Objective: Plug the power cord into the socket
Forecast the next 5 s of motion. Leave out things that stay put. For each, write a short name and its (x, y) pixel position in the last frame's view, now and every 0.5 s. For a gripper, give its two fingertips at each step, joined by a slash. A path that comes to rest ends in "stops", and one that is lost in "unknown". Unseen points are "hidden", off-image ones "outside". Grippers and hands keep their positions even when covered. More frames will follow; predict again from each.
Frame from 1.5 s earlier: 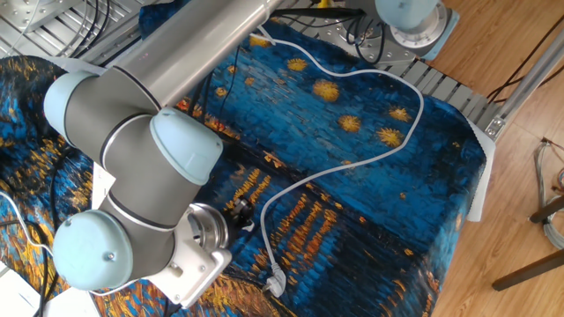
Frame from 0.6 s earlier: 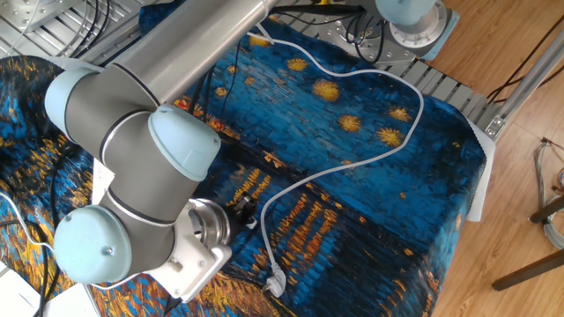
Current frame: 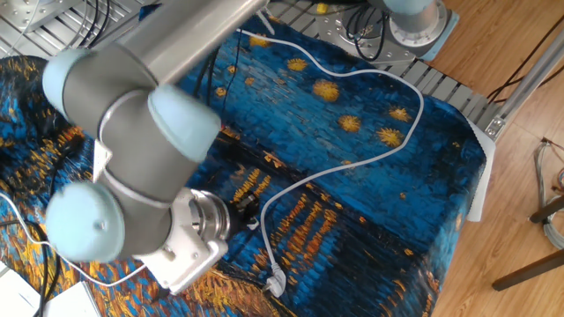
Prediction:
small white plug: (249, 223) hidden hidden hidden hidden hidden hidden (109, 211) (108, 208) (105, 201) (102, 194)
gripper: (249, 221)/(245, 225) (215, 219)/(211, 222) (171, 228)/(166, 231) (144, 221)/(139, 223) (135, 216)/(130, 218) (116, 195)/(110, 197) (111, 191)/(106, 192) (112, 211)/(107, 213) (114, 212)/(108, 213) (107, 201)/(101, 201) (102, 196)/(96, 197)

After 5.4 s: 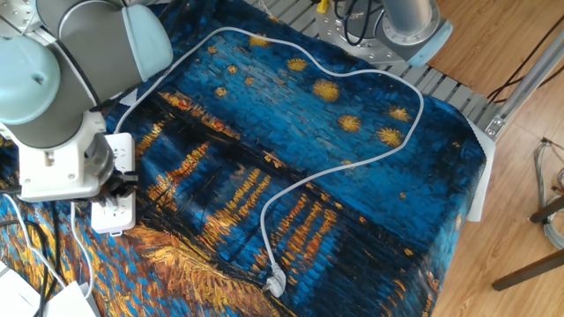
small white plug: (108, 200) (108, 202) (109, 201) (111, 200) (111, 200) (112, 203) (113, 205) (115, 207) (117, 208) hidden hidden
gripper: (111, 200)/(105, 201) (113, 204)/(107, 205) (112, 200)/(107, 200) (113, 198)/(107, 199) (112, 199)/(107, 200) (112, 202)/(107, 202) (112, 204)/(106, 204) (113, 207)/(107, 207) (113, 207)/(107, 207) (118, 212)/(113, 212) (122, 216)/(116, 217)

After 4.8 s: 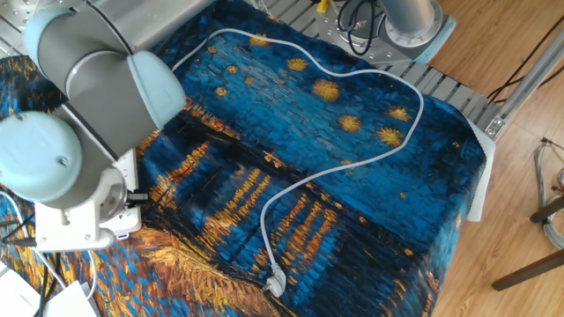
gripper: (119, 213)/(114, 213) (121, 217)/(116, 217) (117, 214)/(112, 215) (120, 214)/(107, 216) (122, 216)/(103, 220) (118, 214)/(99, 218) (110, 217)/(94, 222) (117, 213)/(102, 219) (112, 213)/(97, 220) (104, 209)/(87, 216) (111, 205)/(95, 213)

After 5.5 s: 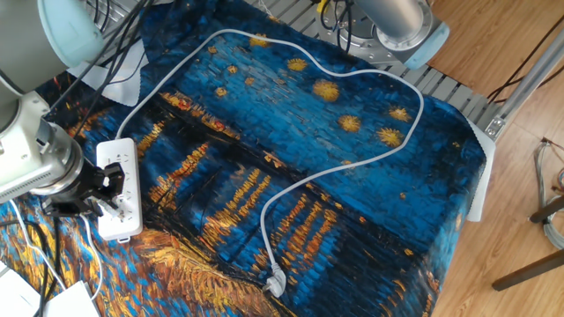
gripper: (116, 205)/(100, 213) (113, 208)/(98, 216) (116, 205)/(101, 213) (118, 205)/(103, 214) (116, 206)/(102, 214) (116, 209)/(111, 211) (121, 207)/(117, 209) stops

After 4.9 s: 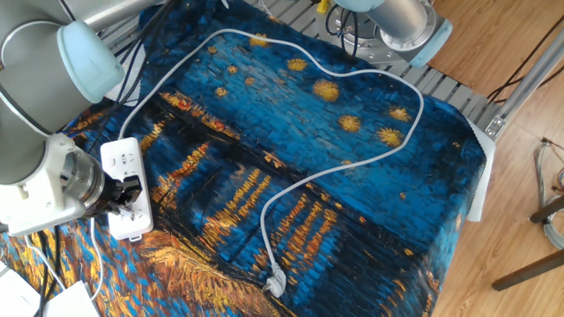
gripper: (125, 209)/(120, 211) (125, 209)/(120, 211) (127, 211)/(122, 213) (126, 211)/(121, 212) (125, 208)/(120, 209) (125, 204)/(120, 205) (129, 196)/(124, 197) (124, 200)/(119, 201) (115, 199)/(110, 200) (108, 193)/(103, 194) (110, 199)/(105, 201)

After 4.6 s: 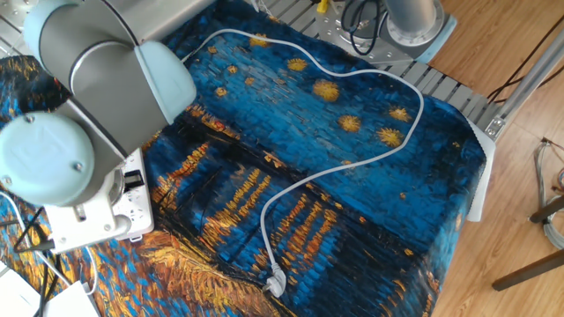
gripper: (108, 194)/(102, 195) (111, 200)/(105, 202) (115, 206)/(110, 207) (124, 209)/(118, 211) (127, 205)/(121, 207) (127, 207)/(122, 209) (126, 206)/(121, 208) (125, 209)/(119, 211) (127, 212)/(121, 213) stops

